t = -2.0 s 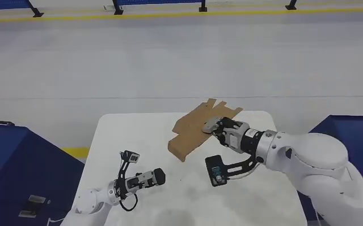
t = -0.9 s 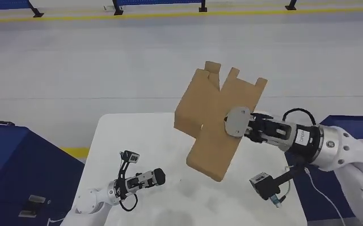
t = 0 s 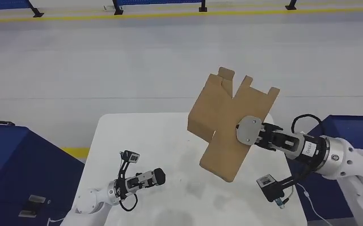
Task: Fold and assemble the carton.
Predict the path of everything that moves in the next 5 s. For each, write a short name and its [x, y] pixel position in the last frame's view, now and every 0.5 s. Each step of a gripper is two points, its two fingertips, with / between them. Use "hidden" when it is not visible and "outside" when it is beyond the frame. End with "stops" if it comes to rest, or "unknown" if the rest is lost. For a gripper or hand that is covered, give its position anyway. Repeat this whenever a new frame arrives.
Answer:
brown cardboard carton: [229, 119] [227, 130] [259, 113] [251, 109] [216, 113] [230, 141] [231, 115] [230, 116] [220, 131] [205, 154] [199, 162]
robot's left gripper: [166, 174]/[150, 173] [166, 174]/[150, 173] [166, 174]/[150, 173] [166, 174]/[150, 173] [166, 174]/[150, 173] [166, 174]/[150, 173] [166, 174]/[150, 173] [166, 174]/[150, 173] [159, 166]/[140, 163] [157, 169]/[148, 161] [173, 173]/[166, 169]
robot's right gripper: [235, 127]/[235, 127] [238, 129]/[238, 128] [292, 118]/[292, 117] [265, 112]/[265, 111] [228, 112]/[228, 112] [229, 135]/[229, 135] [236, 110]/[235, 111] [241, 114]/[241, 115] [223, 135]/[223, 135] [213, 150]/[213, 150] [205, 163]/[205, 163]

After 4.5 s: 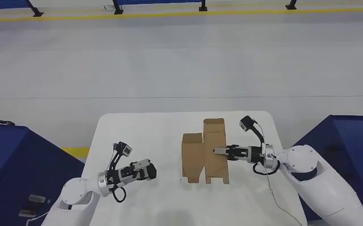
brown cardboard carton: [205, 154] [199, 162] [194, 170] [190, 177] [192, 182] [199, 167] [202, 155] [202, 158] [200, 164] [198, 166] [196, 167]
robot's left gripper: [157, 169]/[148, 161] [173, 173]/[166, 169] [177, 179]/[176, 179] [175, 185]/[175, 185] [178, 191]/[178, 191] [176, 183]/[174, 182] [164, 167]/[167, 172] [174, 164]/[193, 187] [187, 173]/[203, 198] [197, 186]/[208, 217] [198, 185]/[210, 216]
robot's right gripper: [213, 150]/[213, 150] [205, 163]/[205, 163] [198, 167]/[198, 167] [209, 143]/[207, 157] [204, 145]/[203, 158] [205, 139]/[205, 140] [211, 131]/[211, 131] [210, 136]/[210, 136] [208, 137]/[208, 137] [197, 148]/[197, 148] [192, 157]/[192, 157]

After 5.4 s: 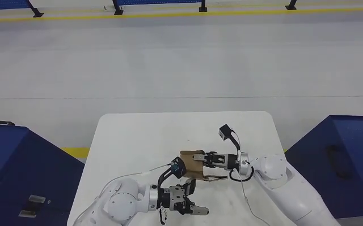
brown cardboard carton: [195, 168] [199, 165] [204, 157] [206, 148] [207, 146] [207, 143] [206, 146] [203, 148] [200, 147] [201, 151] [194, 146]
robot's left gripper: [198, 185]/[209, 215] [197, 185]/[208, 214] [194, 181]/[205, 210] [180, 159]/[196, 187] [167, 144]/[192, 172] [168, 142]/[202, 168] [171, 142]/[206, 168] [179, 144]/[200, 159] [184, 146]/[198, 156] [190, 151]/[191, 151] [184, 148]/[185, 148]
robot's right gripper: [192, 157]/[192, 157] [191, 155]/[191, 155] [206, 135]/[206, 135] [217, 119]/[217, 119] [214, 120]/[214, 120] [210, 123]/[209, 123] [207, 126]/[207, 126] [205, 129]/[205, 129] [204, 130]/[204, 131] [203, 127]/[201, 135] [223, 109]/[215, 142]

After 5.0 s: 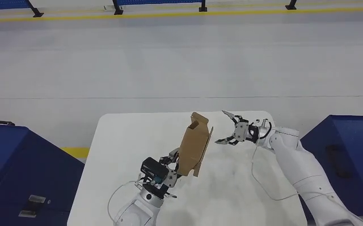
brown cardboard carton: [194, 146] [199, 152] [193, 149] [185, 145] [190, 153] [198, 160] [204, 165] [204, 165] [203, 164] [207, 162] [216, 162]
robot's left gripper: [184, 148]/[185, 148] [189, 152]/[189, 152] [183, 149]/[184, 149] [176, 144]/[176, 144] [180, 149]/[180, 149] [191, 159]/[191, 159] [192, 163]/[192, 163] [191, 161]/[191, 161] [191, 161]/[191, 161] [193, 159]/[193, 159] [205, 161]/[205, 161]
robot's right gripper: [223, 109]/[215, 142] [217, 115]/[214, 150] [225, 106]/[220, 142] [245, 85]/[228, 122] [268, 98]/[240, 105] [258, 141]/[238, 119] [249, 143]/[231, 135] [234, 150]/[223, 145] [248, 146]/[227, 142] [268, 138]/[233, 141] [263, 149]/[231, 153]

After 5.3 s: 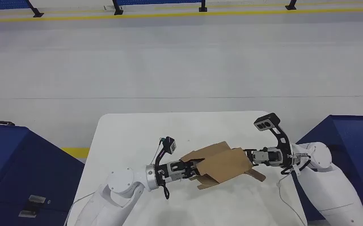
brown cardboard carton: [221, 164] [224, 164] [225, 162] [227, 156] [227, 148] [232, 143] [234, 142] [234, 151] [232, 159] [229, 164] [228, 166]
robot's left gripper: [207, 162]/[207, 162] [210, 168]/[210, 168] [213, 170]/[213, 170] [210, 168]/[211, 163] [195, 166]/[193, 148] [183, 153]/[186, 147] [160, 133]/[195, 152] [164, 127]/[203, 161] [188, 137]/[214, 172] [191, 133]/[216, 168] [194, 133]/[218, 168]
robot's right gripper: [258, 156]/[229, 159] [249, 154]/[227, 155] [236, 154]/[225, 155] [229, 150]/[229, 151] [233, 140]/[233, 140] [234, 136]/[233, 136] [241, 135]/[241, 135] [238, 143]/[238, 143] [235, 151]/[235, 152] [230, 156]/[230, 156] [226, 160]/[226, 160]

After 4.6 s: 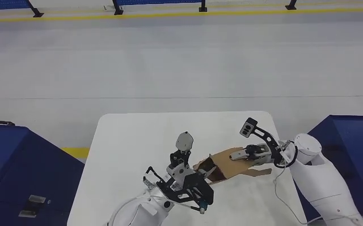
brown cardboard carton: [228, 165] [228, 167] [236, 158] [244, 150] [247, 150] [248, 153] [248, 156] [249, 155] [250, 152] [251, 149] [254, 143]
robot's left gripper: [191, 133]/[216, 168] [195, 133]/[219, 168] [179, 126]/[215, 162] [157, 124]/[197, 153] [178, 136]/[208, 160] [191, 139]/[219, 160] [195, 142]/[222, 162] [190, 139]/[219, 161] [190, 139]/[219, 161] [190, 139]/[219, 161] [183, 141]/[215, 173]
robot's right gripper: [229, 157]/[229, 158] [227, 160]/[226, 161] [237, 147]/[237, 147] [255, 137]/[254, 137] [251, 142]/[250, 143] [253, 147]/[252, 147] [255, 148]/[255, 148] [259, 139]/[258, 140] [259, 139]/[258, 140] [259, 139]/[258, 140] [266, 128]/[266, 128]

